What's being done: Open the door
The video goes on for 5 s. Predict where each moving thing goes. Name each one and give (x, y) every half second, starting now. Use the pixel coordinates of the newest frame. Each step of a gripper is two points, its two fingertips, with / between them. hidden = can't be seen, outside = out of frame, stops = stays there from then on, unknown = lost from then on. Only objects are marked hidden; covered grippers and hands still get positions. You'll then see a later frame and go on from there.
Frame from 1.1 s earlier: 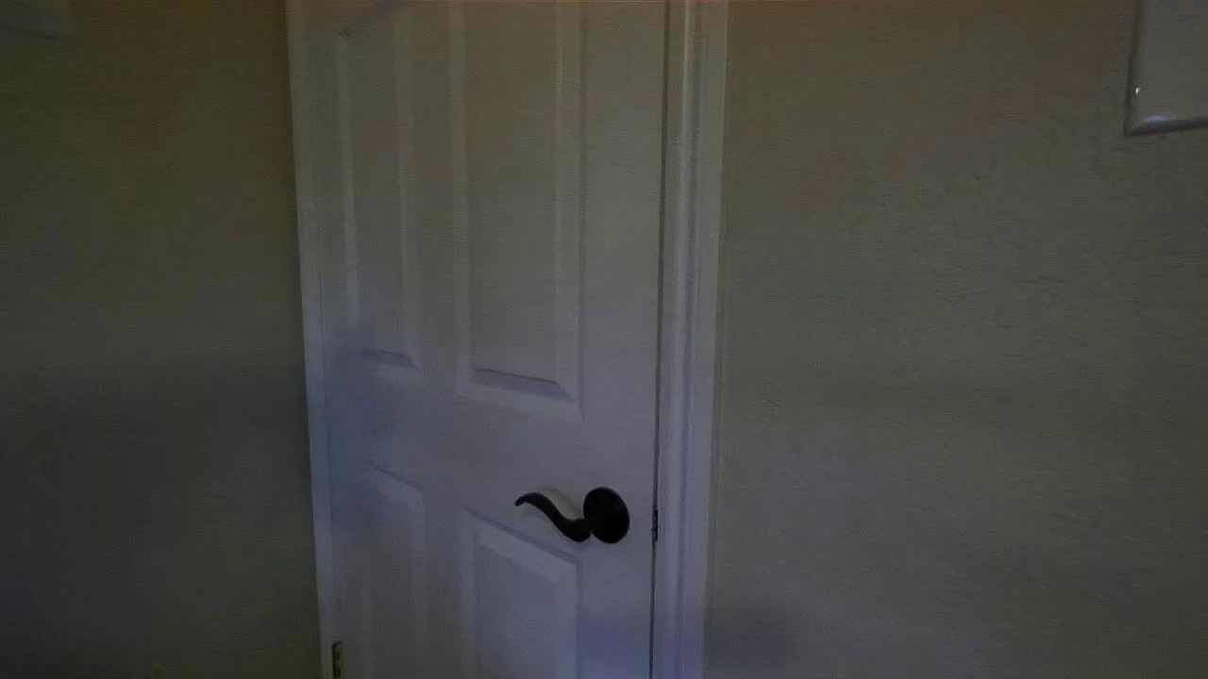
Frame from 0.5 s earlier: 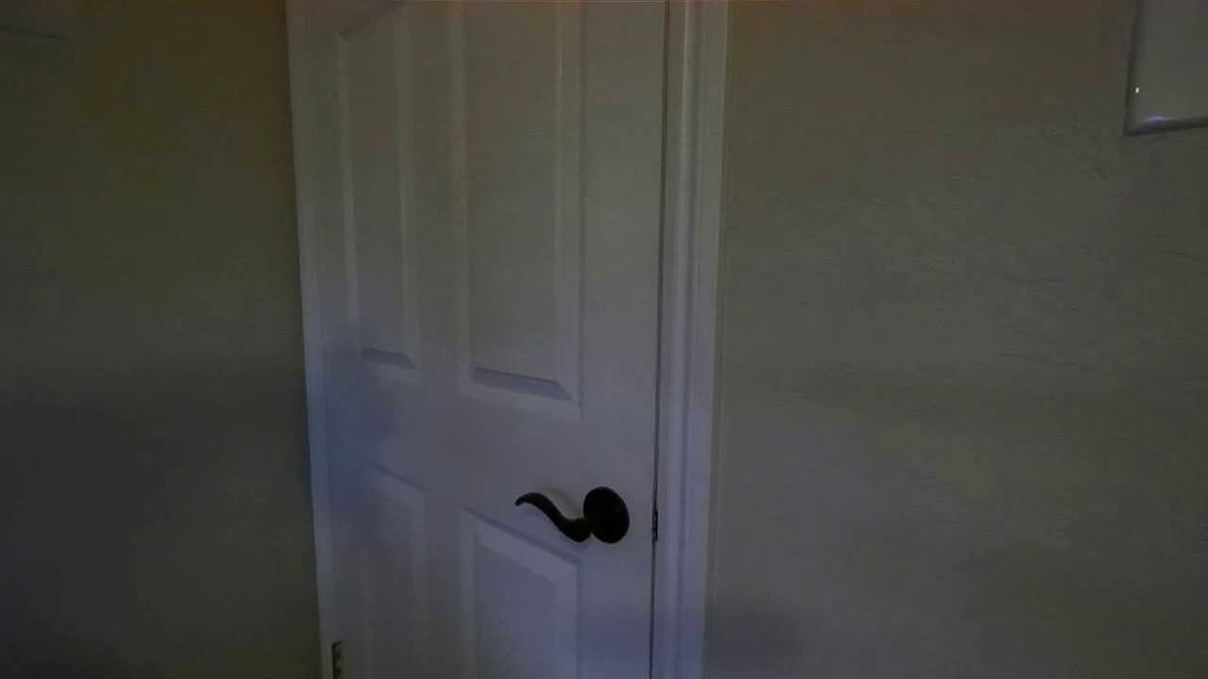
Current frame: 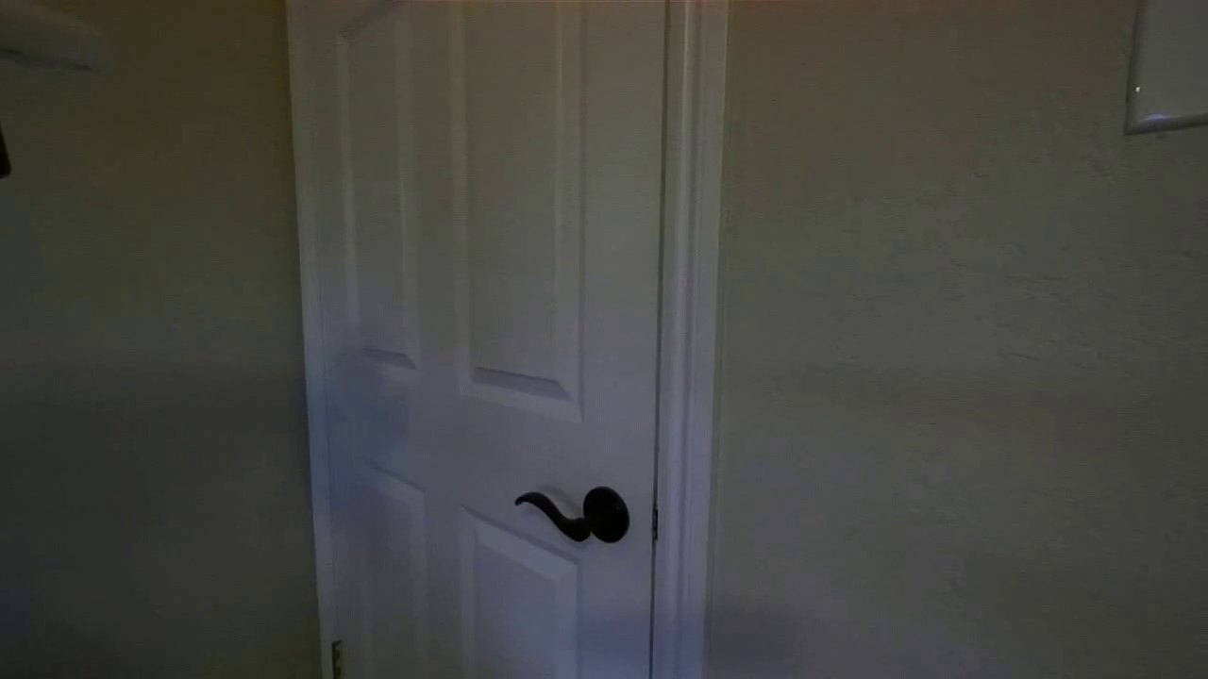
gripper: outside (69, 477)/(120, 426) (201, 506)/(260, 449) (234, 488)/(284, 433) (235, 492)/(285, 437) (290, 523)/(339, 467) (395, 532)/(435, 476) (452, 519)/(477, 477) (495, 528)/(516, 485) (520, 522)/(537, 485) (528, 514)/(535, 498)

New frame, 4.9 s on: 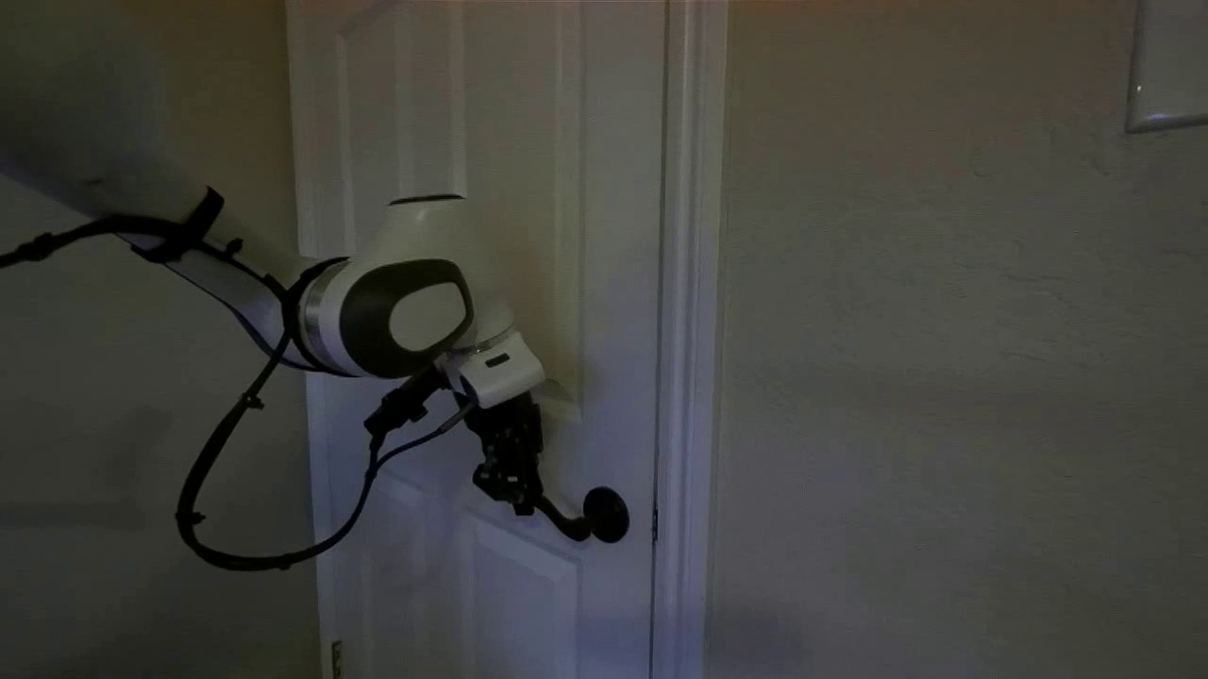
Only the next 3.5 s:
white panelled door: (487, 339) (487, 339) (485, 339) (479, 339) (462, 339) (442, 339) (421, 339) (400, 339)
gripper: (527, 515)/(535, 496) (527, 522)/(534, 506) (531, 563)/(539, 546) (522, 593)/(526, 583) (479, 601)/(483, 592) (310, 533)/(338, 495) (218, 490)/(277, 440) (134, 451)/(218, 409)

